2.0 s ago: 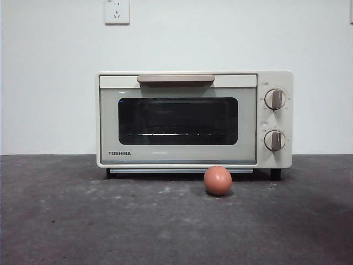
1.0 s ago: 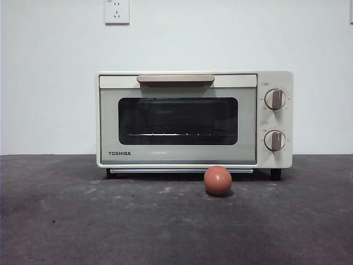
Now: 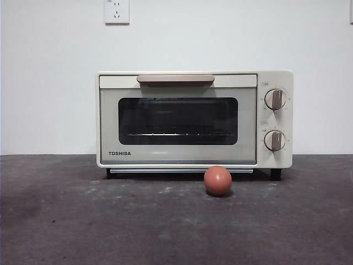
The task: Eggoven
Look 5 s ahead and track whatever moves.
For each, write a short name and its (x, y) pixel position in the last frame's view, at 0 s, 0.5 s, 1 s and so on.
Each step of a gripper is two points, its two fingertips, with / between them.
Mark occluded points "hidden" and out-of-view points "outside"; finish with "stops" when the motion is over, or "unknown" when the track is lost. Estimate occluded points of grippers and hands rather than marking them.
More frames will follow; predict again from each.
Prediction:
brown egg: (218, 181) (218, 181) (218, 181) (218, 181) (220, 180) (228, 166) (255, 44) hidden hidden hidden hidden
oven door with glass window: (178, 119) (178, 119) (178, 119) (178, 119) (178, 119) (178, 119) (178, 119) (178, 119) (178, 119) (178, 118) (177, 126)
left gripper: outside outside outside outside outside outside outside (149, 37)/(153, 34) (163, 73)/(166, 70) (174, 77)/(177, 74) (186, 94)/(191, 91)
right gripper: outside (273, 34)/(305, 64) (205, 141)/(242, 150) (198, 175)/(235, 179) (203, 188)/(232, 190) (212, 175)/(239, 175) (232, 51)/(263, 59) outside outside outside outside

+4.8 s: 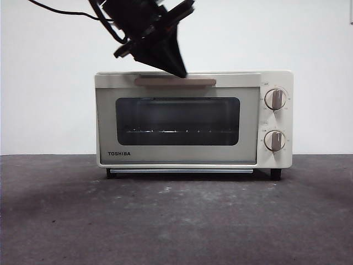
brown egg: hidden hidden (287, 0) (250, 61) (218, 117) (219, 129) stops
oven door with glass window: (178, 118) (177, 136) (176, 172) stops
left gripper: (183, 78)/(186, 75) (190, 114)/(196, 111) (163, 14)/(169, 10) outside outside outside outside outside (47, 61)/(51, 56) (59, 130)/(62, 126) (70, 174)/(73, 171)
right gripper: outside outside (265, 0)/(297, 4) (231, 64)/(261, 67) (202, 123)/(229, 125) (204, 135)/(231, 136) (208, 130)/(235, 132) (216, 104)/(244, 107) outside outside outside

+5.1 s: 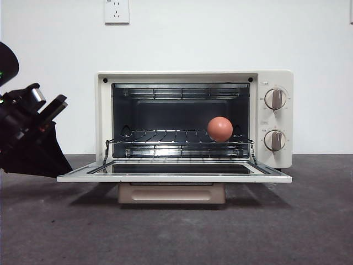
brown egg: (220, 129) (220, 129) (220, 122) (217, 123) stops
oven door with glass window: (176, 173) (177, 172) (177, 149) (178, 130) (178, 119) stops
left gripper: (72, 178)/(75, 174) (82, 192)/(85, 187) (91, 167)/(94, 162) (102, 129)/(104, 126) (109, 89)/(111, 86) (84, 49)/(87, 45) outside outside outside outside outside

